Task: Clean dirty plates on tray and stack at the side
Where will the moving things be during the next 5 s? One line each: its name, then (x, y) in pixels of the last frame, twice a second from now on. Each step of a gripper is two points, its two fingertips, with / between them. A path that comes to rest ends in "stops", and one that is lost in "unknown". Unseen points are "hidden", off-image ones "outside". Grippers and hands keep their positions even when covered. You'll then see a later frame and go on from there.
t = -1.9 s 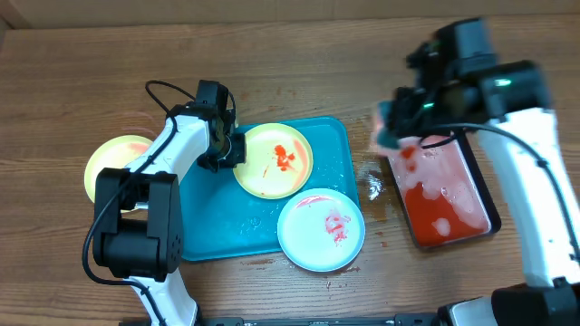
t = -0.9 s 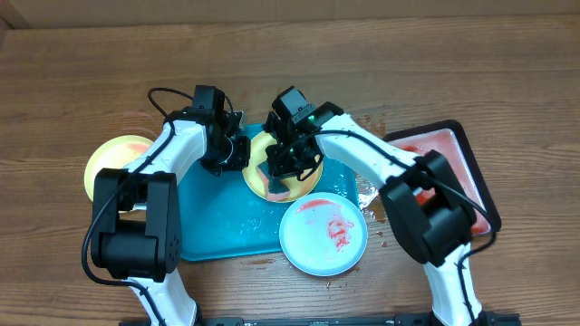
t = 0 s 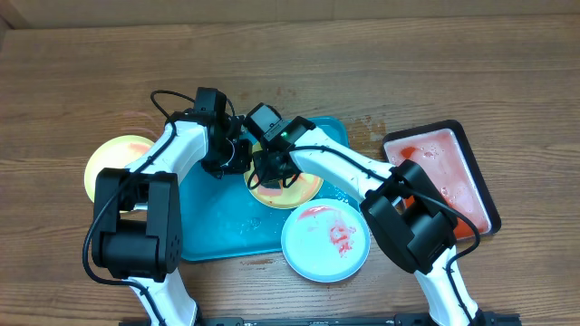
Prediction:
yellow plate: (284, 170) (288, 166) (290, 166) (282, 174) (280, 177) (285, 171) (288, 171) (288, 175) (287, 179) (282, 179) (272, 179)
pink and green sponge: (270, 182) (281, 174) (309, 161) (279, 179) (260, 177) (283, 160) (294, 161) (292, 175) (290, 190) (278, 191) (266, 191)
robot's right gripper: (276, 174)/(276, 174) (292, 161)/(292, 161) (321, 148)/(321, 147) (277, 178)/(277, 178) (259, 168)/(259, 168) (290, 146)/(290, 146) (322, 155)/(322, 155) (325, 169)/(325, 169) (285, 191)/(285, 191) (276, 193)/(276, 193) (264, 194)/(264, 194)

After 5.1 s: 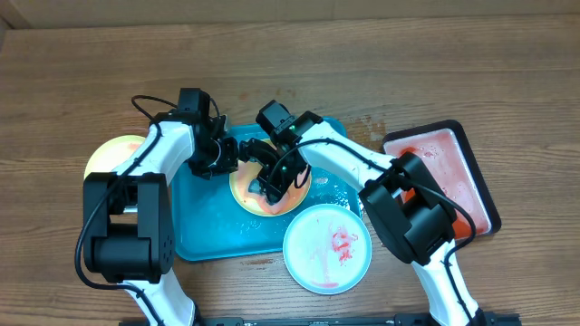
yellow plate: (270, 178) (262, 167) (266, 164) (275, 165) (280, 164) (282, 163) (284, 162) (281, 166) (279, 169) stops
pink and green sponge: (264, 191) (241, 184) (251, 187) (273, 188) (286, 183) (293, 174) (298, 162) (293, 166) (289, 169) hidden hidden
robot's left gripper: (237, 168)/(237, 168) (228, 165)/(228, 164) (233, 167)/(234, 167) (239, 170)/(240, 169) (244, 170)/(245, 170) (245, 171)/(245, 171) (248, 173)/(248, 173) (247, 175)/(247, 175) stops
robot's right gripper: (261, 194)/(261, 194) (233, 187)/(233, 187) (251, 189)/(251, 189) (270, 183)/(270, 183) (287, 177)/(287, 177) (299, 166)/(299, 166) (318, 144)/(318, 144) (311, 149)/(311, 149) (275, 174)/(275, 174) (305, 163)/(305, 163) (327, 97)/(327, 97)

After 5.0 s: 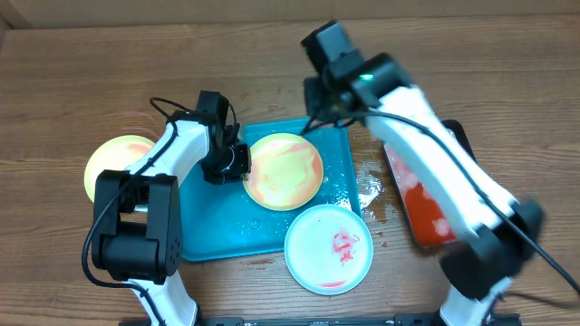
yellow plate: (283, 171) (255, 156) (243, 149) (242, 134) (239, 130) (237, 125) (233, 110) (227, 109) stops
pink and green sponge: hidden (411, 131) (435, 162) (429, 184) (429, 184) (429, 185) (431, 185) (432, 184) (432, 184) (432, 182) (431, 179)
robot's left gripper: (245, 178)/(245, 178) (211, 154)/(211, 154) (198, 154)/(199, 154) (201, 137)/(201, 137) (198, 131)/(198, 131) (199, 129)/(199, 129) (208, 96)/(208, 96) stops
robot's right gripper: (327, 97)/(327, 97) (429, 111)/(429, 111) (442, 156)/(442, 156) (438, 172)/(438, 172) (437, 172)/(437, 172) (437, 171)/(437, 171) (441, 170)/(441, 170) stops

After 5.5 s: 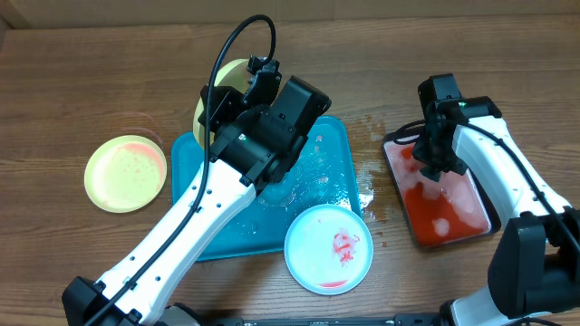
yellow plate: (227, 108) (227, 108) (227, 108) (227, 108) (237, 113) (250, 123) (232, 127) (237, 118) (200, 94) (194, 86) (198, 87)
robot's left gripper: (205, 92)/(205, 92) (205, 92)/(205, 92) (205, 92)/(205, 92) (205, 92)/(205, 92) (227, 109)/(227, 109) (211, 117)/(211, 117) (196, 114)/(196, 114) (194, 119)/(194, 119) (176, 92)/(176, 92) (176, 84)/(176, 84) (180, 83)/(180, 83)

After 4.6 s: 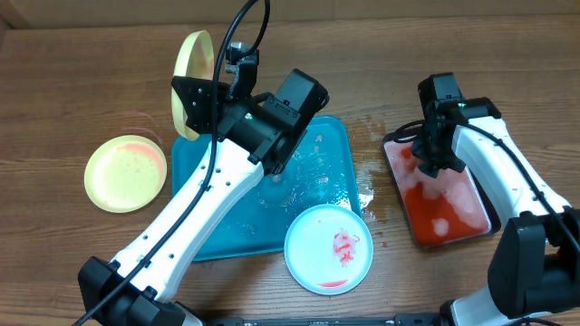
yellow plate: (194, 85) (200, 88) (218, 99) (252, 119) (263, 136) (156, 126) (113, 179) (125, 172) stops
robot's left gripper: (176, 83)/(176, 83) (180, 83)/(180, 83) (234, 118)/(234, 118) (231, 123)/(231, 123) (218, 128)/(218, 128) (114, 158)/(114, 158) (98, 216)/(98, 216) (106, 208)/(109, 192) (155, 146)/(168, 134) (267, 181)/(290, 189) (273, 210)/(297, 222)

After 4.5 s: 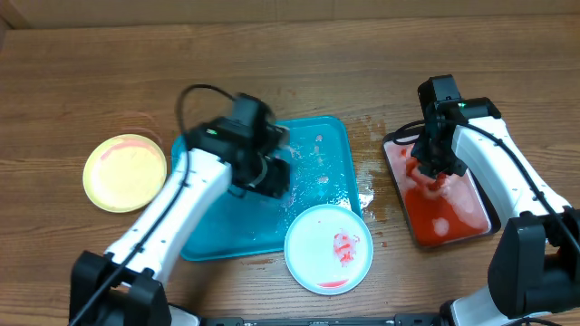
light blue plate: (328, 249) (326, 244) (324, 238) (322, 233) (304, 211) (285, 188) (282, 184) stops
robot's left gripper: (267, 181)/(290, 189) (273, 210)/(297, 222) (278, 219)/(293, 226) (285, 215)/(285, 215) (245, 199)/(247, 198) (217, 204)/(256, 190) (218, 204)/(255, 191) (218, 203)/(256, 191) (222, 202)/(260, 193) (243, 195)/(243, 195) (243, 192)/(244, 192)
robot's right gripper: (435, 162)/(444, 166) (432, 161)/(445, 167) (431, 161)/(445, 167) (431, 161)/(445, 167) (430, 161)/(444, 166) (429, 158)/(445, 165) (428, 158)/(446, 165) (428, 158)/(446, 165) (428, 158)/(446, 166) (428, 158)/(446, 166) (430, 151)/(440, 155)

